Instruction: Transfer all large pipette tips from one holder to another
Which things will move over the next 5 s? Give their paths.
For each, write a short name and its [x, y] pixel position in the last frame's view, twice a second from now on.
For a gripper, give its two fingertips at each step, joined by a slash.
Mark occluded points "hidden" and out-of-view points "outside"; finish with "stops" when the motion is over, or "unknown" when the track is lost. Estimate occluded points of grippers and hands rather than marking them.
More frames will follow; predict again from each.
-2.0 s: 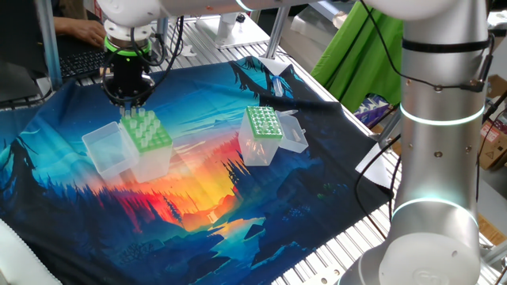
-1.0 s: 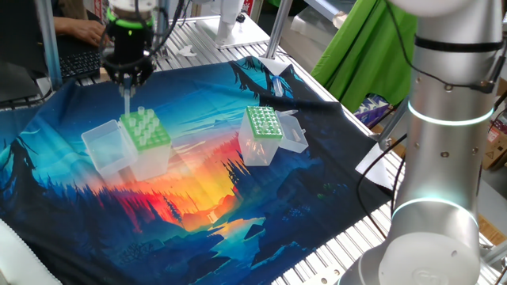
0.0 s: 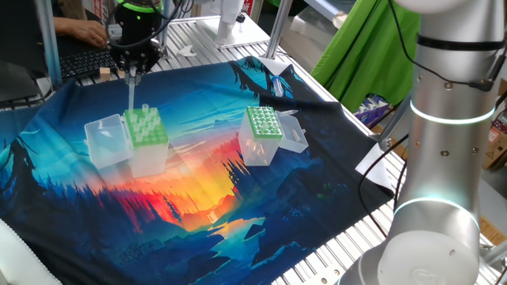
large clear pipette tip: [132, 97] [130, 97] [131, 97] [132, 97] [135, 93] [139, 84] [145, 73] [148, 68] stops
gripper: [130, 82]/[134, 83] [129, 82]/[133, 82] [130, 82]/[134, 83] [130, 82]/[134, 83] [133, 78]/[137, 79] [140, 69]/[144, 70] [143, 60]/[147, 60] [147, 55]/[151, 56] stops

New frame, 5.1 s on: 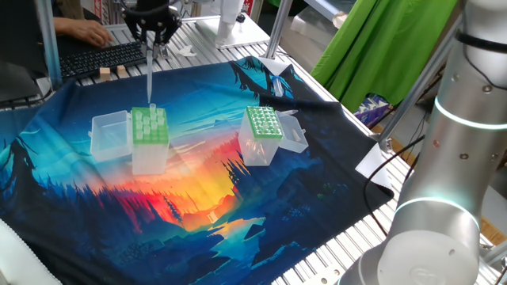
large clear pipette tip: [150, 69] [147, 67] [147, 67] [145, 70] [143, 71] [143, 70] [146, 70] [161, 71] [176, 72] [191, 73] [195, 74]
gripper: [147, 55]/[152, 56] [147, 56]/[151, 56] [145, 55]/[150, 55] [143, 58]/[147, 59] [141, 57]/[145, 58] [142, 58]/[146, 58] [148, 57]/[152, 58] [177, 61]/[181, 61] [194, 63]/[198, 64] stops

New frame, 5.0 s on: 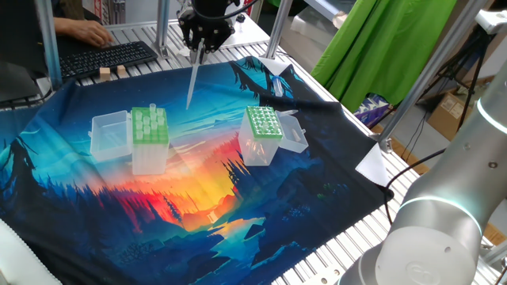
large clear pipette tip: [195, 74] [195, 74] [196, 73] [200, 74] [226, 78] [240, 76] [241, 75] [241, 76] [242, 76] [243, 76] [251, 76]
gripper: [194, 62]/[198, 63] [194, 62]/[198, 63] [194, 62]/[198, 63] [211, 65]/[215, 65] [232, 65]/[236, 65] [243, 66]/[247, 66] [243, 65]/[246, 65] [243, 66]/[246, 66] [242, 65]/[246, 65] [243, 65]/[247, 65] [255, 67]/[258, 67]

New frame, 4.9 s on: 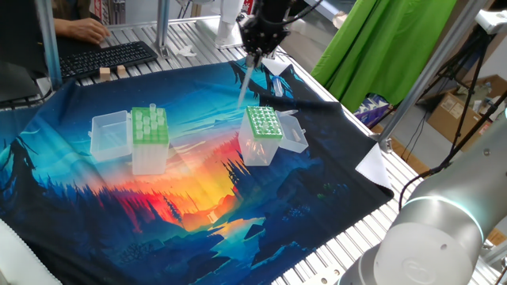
large clear pipette tip: [249, 75] [259, 80] [271, 85] [271, 86] [270, 90] [270, 94] stops
gripper: [249, 65]/[252, 65] [264, 70]/[267, 70] [273, 73]/[276, 73] [273, 77]/[276, 76] [273, 80]/[275, 80] [273, 83]/[276, 82] stops

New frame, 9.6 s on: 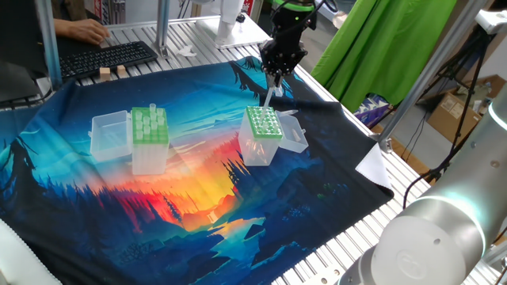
large clear pipette tip: [269, 96] [267, 95] [266, 94] [265, 93] [262, 100] [259, 106] [257, 110] [252, 127] stops
gripper: [271, 86]/[275, 86] [270, 81]/[273, 81] [269, 81]/[273, 81] [267, 83]/[270, 82] [266, 90]/[269, 90] [262, 94]/[265, 94] [260, 98]/[263, 97] [257, 99]/[265, 98] [254, 105]/[256, 105] [239, 117]/[239, 117] [228, 125]/[228, 125]

